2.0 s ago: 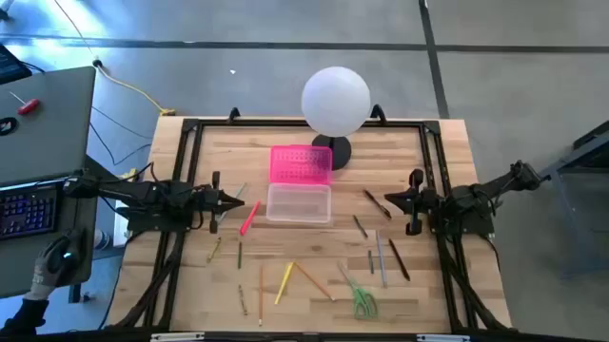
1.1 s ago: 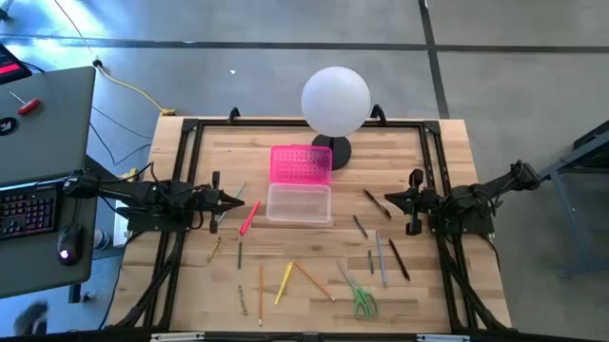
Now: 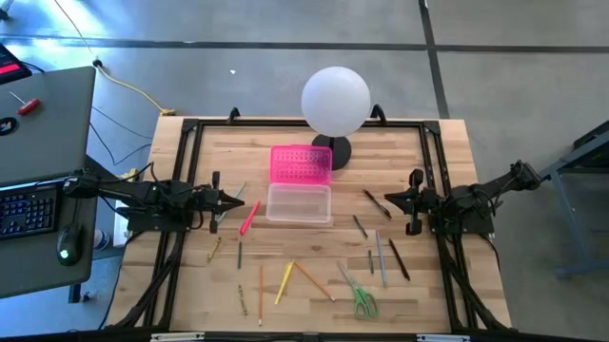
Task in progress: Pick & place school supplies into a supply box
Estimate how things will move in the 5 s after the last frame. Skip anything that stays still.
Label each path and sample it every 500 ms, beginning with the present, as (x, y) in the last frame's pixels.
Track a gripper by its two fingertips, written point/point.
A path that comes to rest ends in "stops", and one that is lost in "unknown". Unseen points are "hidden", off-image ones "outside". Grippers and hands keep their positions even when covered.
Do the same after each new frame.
robot's left gripper: (244, 203)/(244, 205) (244, 203)/(244, 205) (244, 203)/(244, 205) (244, 203)/(244, 205) (244, 203)/(244, 205) (244, 203)/(244, 205) (245, 201)/(245, 204) (245, 202)/(244, 204) (237, 175)/(237, 177) (241, 174)/(242, 176) (245, 174)/(246, 177)
robot's right gripper: (384, 197)/(384, 197) (384, 197)/(384, 197) (384, 197)/(385, 197) (384, 197)/(384, 197) (384, 197)/(384, 197) (384, 197)/(384, 197) (390, 189)/(390, 189) (392, 183)/(392, 183) (394, 176)/(394, 176) (384, 184)/(384, 184) (384, 184)/(384, 184)

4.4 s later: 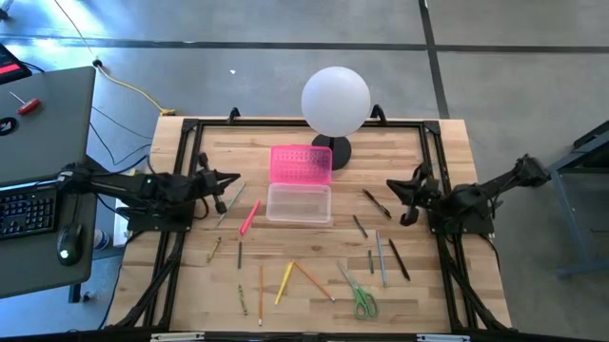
robot's left gripper: (240, 174)/(241, 176) (245, 174)/(246, 177) (238, 165)/(242, 172) (233, 175)/(238, 181) (232, 183)/(238, 188) (238, 186)/(244, 192) (239, 190)/(245, 196) (240, 196)/(245, 201) (239, 187)/(245, 192) stops

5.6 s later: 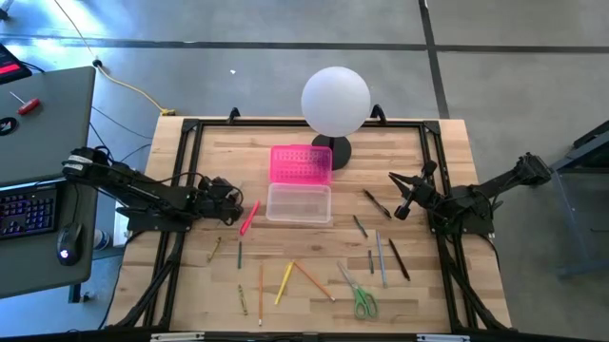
light blue pen: (230, 203) (229, 201) (229, 201) (230, 200) (231, 200) (231, 199) hidden hidden (297, 198) (296, 203) (296, 203)
robot's left gripper: (234, 189)/(239, 194) (232, 189)/(238, 194) (231, 187)/(238, 191) (234, 186)/(240, 189) (237, 183)/(244, 186) (241, 184)/(242, 184) (259, 182)/(260, 182) (291, 198)/(292, 200) (318, 197)/(318, 199) (316, 195)/(317, 197) (317, 189)/(320, 195)

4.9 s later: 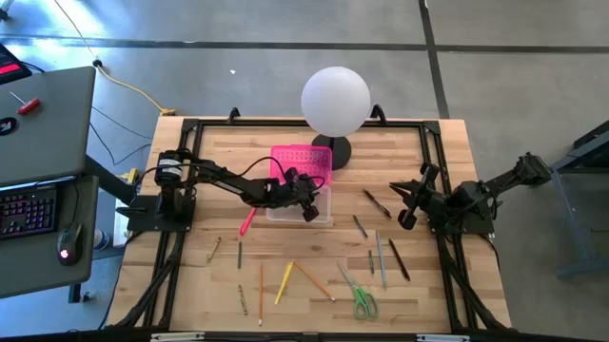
black pen: (377, 203) (377, 203) (377, 203) (377, 203) (377, 203) (377, 203) (371, 204) (342, 207) (313, 210) hidden (302, 212)
robot's left gripper: (317, 189)/(319, 194) (326, 175)/(328, 183) (272, 148)/(275, 156) (243, 133)/(249, 140) (250, 136)/(257, 142) (251, 136)/(257, 142) (252, 138)/(258, 144) (252, 138)/(258, 144) (256, 142)/(262, 149) (257, 146)/(262, 152) (257, 147)/(263, 153)
robot's right gripper: (388, 185)/(388, 185) (392, 178)/(392, 178) (387, 181)/(387, 181) (370, 189)/(373, 183) (366, 197)/(370, 191) (367, 197)/(372, 192) (366, 196)/(370, 192) (348, 198)/(349, 197) (301, 210)/(301, 209) (283, 209)/(283, 208) (285, 201)/(285, 194)

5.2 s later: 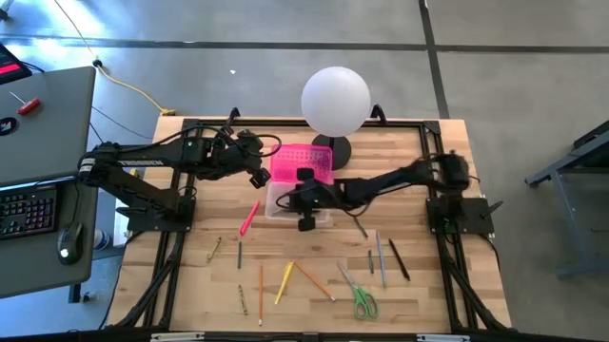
green-handled scissors: (359, 293) (359, 293) (359, 293) (359, 293) (359, 293) (358, 293) (360, 297) (361, 298) (360, 299) (353, 287) (329, 234)
robot's right gripper: (287, 203)/(287, 196) (340, 249)/(340, 242) (375, 291)/(378, 285) (372, 303)/(376, 298) (371, 302)/(375, 297) (371, 297)/(373, 295) (371, 294)/(371, 293) (369, 295)/(370, 290) (367, 290)/(368, 285) (362, 281)/(362, 280) (341, 216)/(341, 216)

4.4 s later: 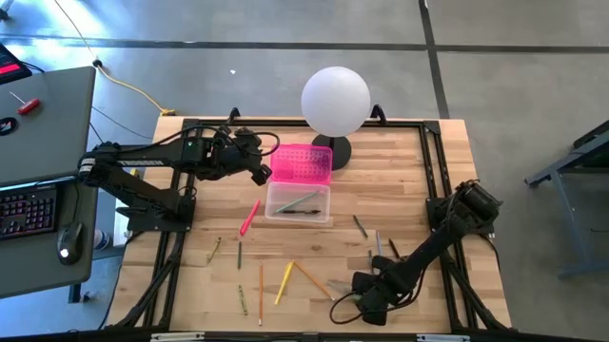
green-handled scissors: (358, 297) (334, 245) (310, 192) (310, 200) (307, 203) stops
robot's right gripper: (365, 286)/(365, 285) (344, 229)/(344, 229) (320, 183)/(320, 183) (316, 193)/(316, 193) (316, 198)/(316, 195) (314, 196)/(314, 190) (354, 217)/(356, 211) (384, 258)/(387, 253) (393, 255)/(397, 250) (392, 248)/(396, 244) (390, 247)/(393, 243)

